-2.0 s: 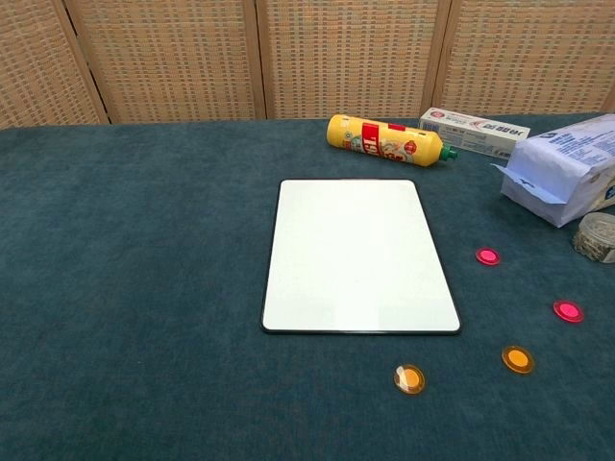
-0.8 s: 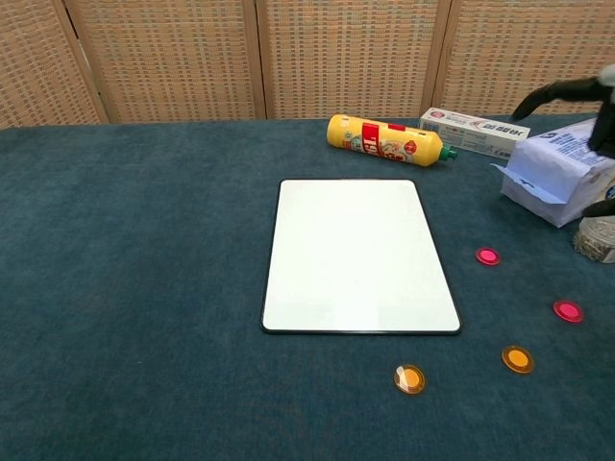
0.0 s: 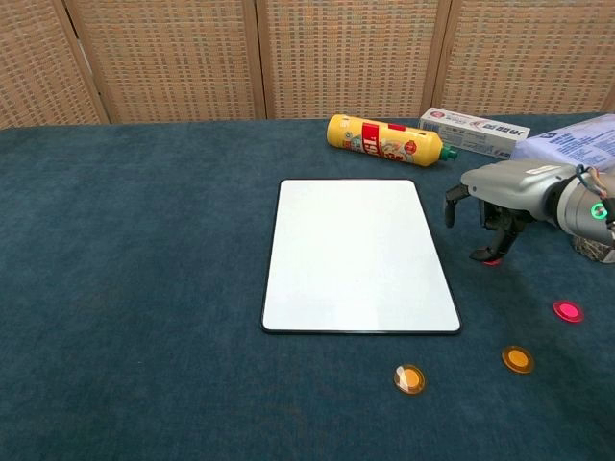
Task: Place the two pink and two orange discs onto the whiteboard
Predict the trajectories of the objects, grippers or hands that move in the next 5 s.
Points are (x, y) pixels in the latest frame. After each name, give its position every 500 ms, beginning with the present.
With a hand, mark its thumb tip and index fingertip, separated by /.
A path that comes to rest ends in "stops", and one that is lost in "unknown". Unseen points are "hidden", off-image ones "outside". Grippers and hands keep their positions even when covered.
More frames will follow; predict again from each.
pink disc: (488, 256) (488, 256) (488, 256) (488, 256) (469, 250) (389, 221) (321, 267) (324, 297) stops
grey robot hand with black fingers: (472, 255)/(450, 225) (485, 257)/(469, 232) (493, 269)/(477, 244) (494, 269)/(479, 246) (477, 261)/(464, 239) (395, 233)/(384, 210) (326, 280)/(317, 255) (389, 277)/(360, 230) (510, 311)/(480, 274) (560, 321)/(530, 289) (572, 324)/(544, 295)

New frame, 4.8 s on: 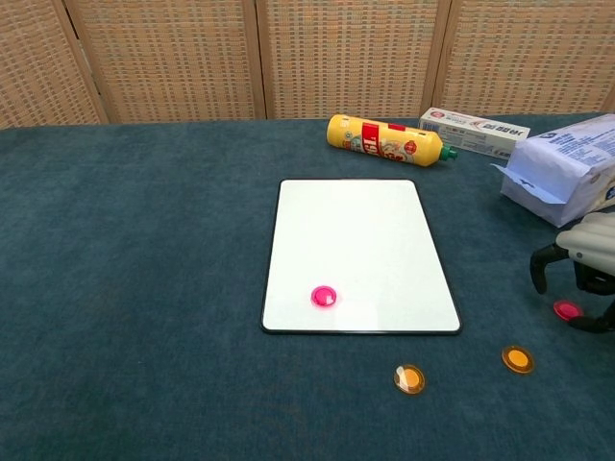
pink disc: (568, 311) (568, 311) (575, 315) (514, 275) (376, 233) (347, 250) (325, 264) stops
grey robot hand with black fingers: (571, 322)/(541, 292) (574, 327)/(549, 300) (577, 330)/(561, 305) (517, 289)/(503, 265) (375, 248)/(366, 225) (358, 252)/(342, 220) (371, 265)/(346, 227) (487, 318)/(455, 281) (501, 360)/(471, 322) (512, 372)/(481, 335) (522, 377)/(493, 342)

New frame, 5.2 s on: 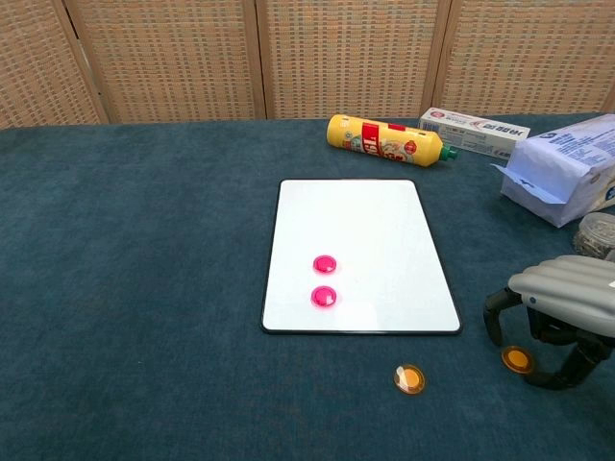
orange disc: (518, 359) (523, 362) (482, 296) (427, 264) (407, 256) (406, 265) stops
grey robot hand with black fingers: (527, 378)/(498, 344) (530, 379)/(511, 350) (490, 312)/(474, 284) (431, 279)/(421, 254) (414, 270)/(396, 242) (423, 278)/(392, 237) (434, 368)/(396, 323) (420, 392)/(387, 351) (424, 401)/(390, 361) (423, 403)/(393, 366) (422, 399)/(398, 368)

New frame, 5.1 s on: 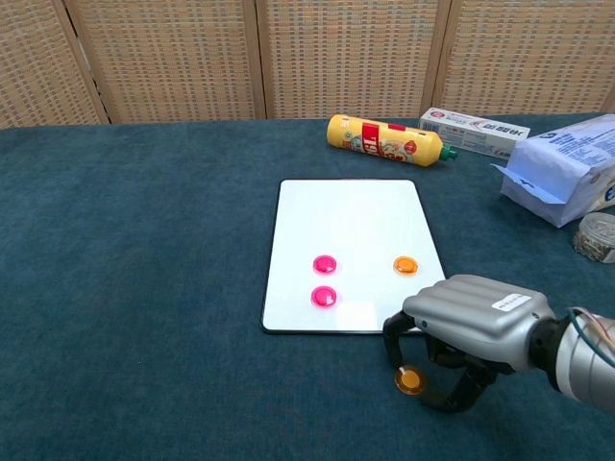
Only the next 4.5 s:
orange disc: (410, 379) (407, 384) (386, 314) (388, 289) (392, 293) (395, 295) (398, 293) (399, 300) stops
grey robot hand with black fingers: (422, 399)/(399, 368) (416, 402)/(398, 372) (394, 330)/(380, 303) (394, 303)/(384, 279) (398, 306)/(387, 282) (400, 308)/(389, 284) (404, 307)/(393, 283) (407, 306)/(390, 280) (442, 271)/(420, 235) (583, 204)/(553, 147)

